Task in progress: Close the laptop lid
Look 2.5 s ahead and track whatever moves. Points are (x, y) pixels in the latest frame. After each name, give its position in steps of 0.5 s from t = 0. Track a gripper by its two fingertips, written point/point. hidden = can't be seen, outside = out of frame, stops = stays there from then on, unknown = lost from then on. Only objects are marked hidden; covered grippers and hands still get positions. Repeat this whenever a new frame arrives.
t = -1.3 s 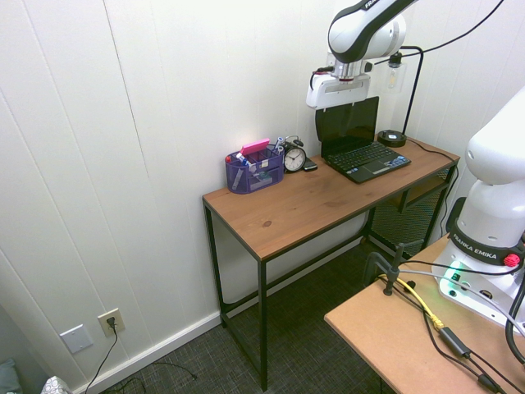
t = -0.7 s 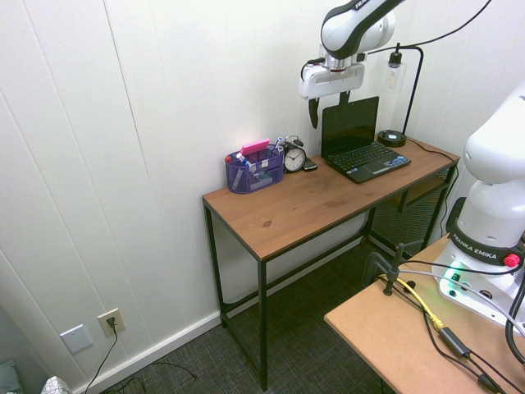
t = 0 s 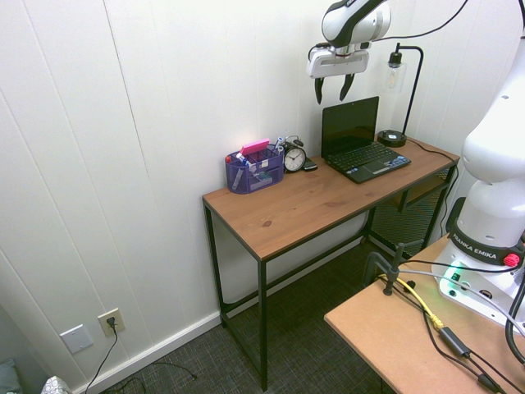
gripper: (342, 97)/(321, 100) (353, 93)/(333, 94) (351, 94)/(336, 94) (341, 99)/(335, 99) (343, 109)/(343, 109) (361, 124)/(361, 124)

